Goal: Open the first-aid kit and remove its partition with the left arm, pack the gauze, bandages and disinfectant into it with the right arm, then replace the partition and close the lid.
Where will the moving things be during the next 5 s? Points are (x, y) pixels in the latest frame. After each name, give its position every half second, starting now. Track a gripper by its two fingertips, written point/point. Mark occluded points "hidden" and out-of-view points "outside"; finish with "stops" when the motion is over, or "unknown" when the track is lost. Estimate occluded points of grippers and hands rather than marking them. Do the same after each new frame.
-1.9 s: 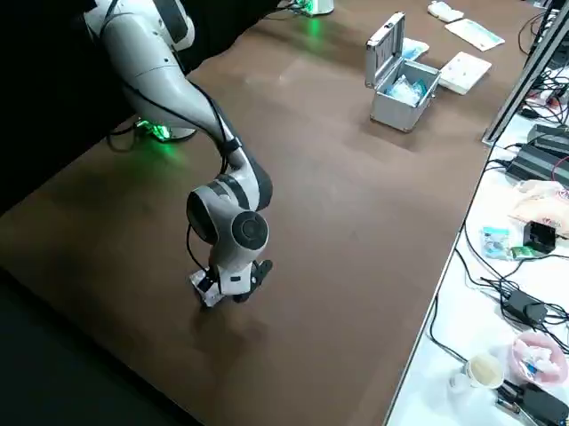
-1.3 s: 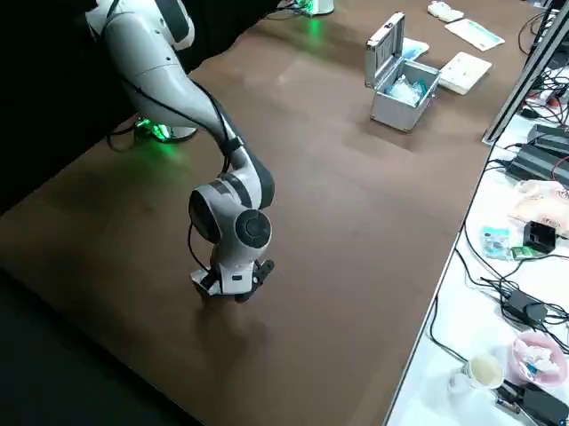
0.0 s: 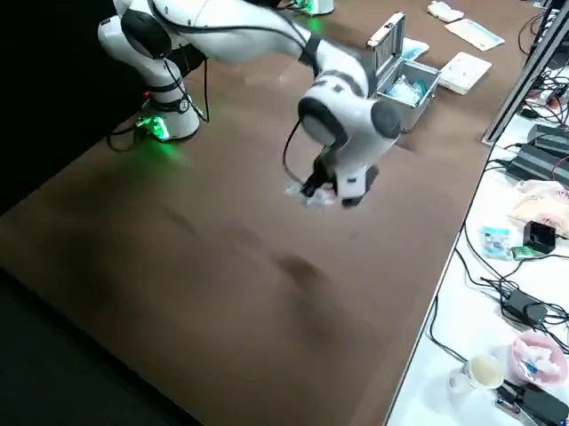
white gauze packet: (311, 194) (346, 154) (381, 114) (404, 88) (404, 89) stops
left gripper: (309, 195)/(317, 189) (343, 153)/(351, 148) (377, 111)/(384, 106) (400, 84)/(406, 79) (399, 85)/(406, 80) (397, 89)/(408, 80) (395, 93)/(412, 80) (393, 98)/(414, 80) (380, 103)/(403, 83) (366, 106)/(391, 84) (352, 90)/(376, 70)

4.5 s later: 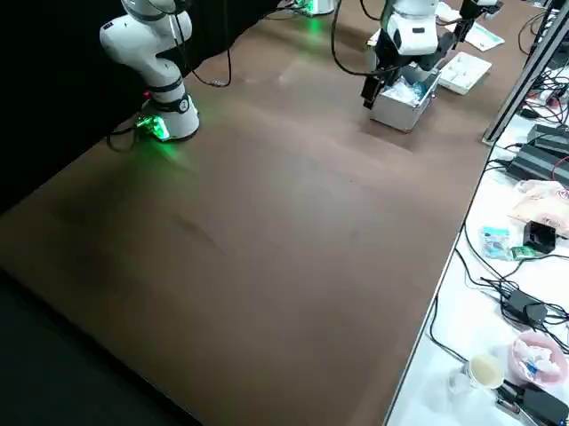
white partition tray: (464, 73) (464, 73) (464, 73) (464, 73) (464, 73) (464, 73) (464, 73) (468, 62) (471, 47) (463, 40) (456, 34)
left gripper: (367, 107)/(392, 85) (353, 91)/(377, 71) (339, 75)/(363, 56) (328, 63)/(351, 45) (325, 65)/(349, 47) (322, 68)/(347, 49) (319, 73)/(345, 52) (317, 75)/(343, 53) stops
right gripper: (453, 49)/(462, 41) (454, 56)/(462, 48) (454, 63)/(462, 56) (454, 68)/(462, 62) (455, 69)/(462, 63) (457, 69)/(462, 64) (459, 68)/(462, 65) (463, 56)/(466, 54) (466, 41)/(468, 38) (458, 33)/(461, 30) (450, 26)/(453, 24)

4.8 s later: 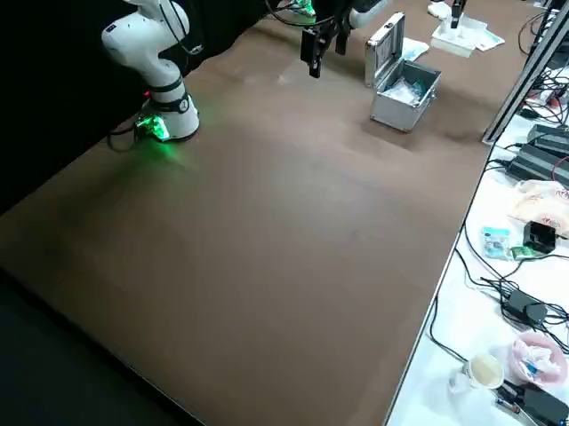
white partition tray: (459, 36) (452, 31) (445, 26) (439, 36) (434, 50) (432, 61) (430, 71) (428, 74) (426, 75) (424, 76) (422, 76)
left gripper: (315, 77)/(340, 54) (314, 80)/(340, 57) (314, 83)/(340, 60) (314, 84)/(340, 61) (314, 84)/(340, 61) (313, 85)/(339, 62) stops
right gripper: (453, 28)/(456, 26) (446, 23)/(449, 21) (438, 18)/(441, 16) (433, 29)/(436, 27) (429, 43)/(432, 40) (426, 53)/(429, 51) (424, 63)/(426, 61) (422, 66)/(425, 63) (421, 67)/(424, 64) stops

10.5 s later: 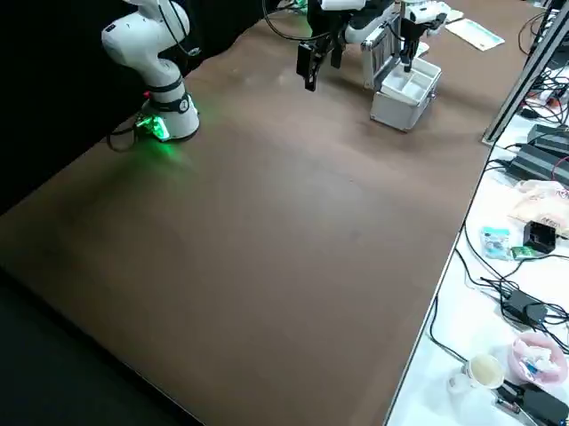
left gripper: (310, 91)/(336, 67) (310, 91)/(336, 67) (310, 91)/(336, 67) (310, 90)/(336, 67) (310, 90)/(336, 67) (310, 90)/(336, 67) (310, 90)/(336, 67) (310, 90)/(336, 67) (315, 87)/(340, 64) (312, 77)/(338, 55) (308, 67)/(334, 45)
right gripper: (406, 72)/(409, 69) (406, 73)/(409, 71) (406, 75)/(409, 72) (407, 74)/(410, 71) (407, 74)/(410, 71) (408, 72)/(412, 68) (412, 67)/(418, 61) (415, 62)/(424, 53) (417, 22)/(426, 16) outside outside

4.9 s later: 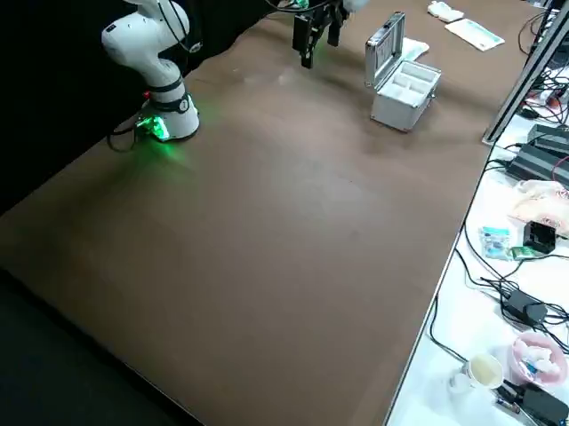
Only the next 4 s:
silver first-aid kit with hinged lid: (400, 78) (402, 79) (404, 81) (406, 85) (407, 91) stops

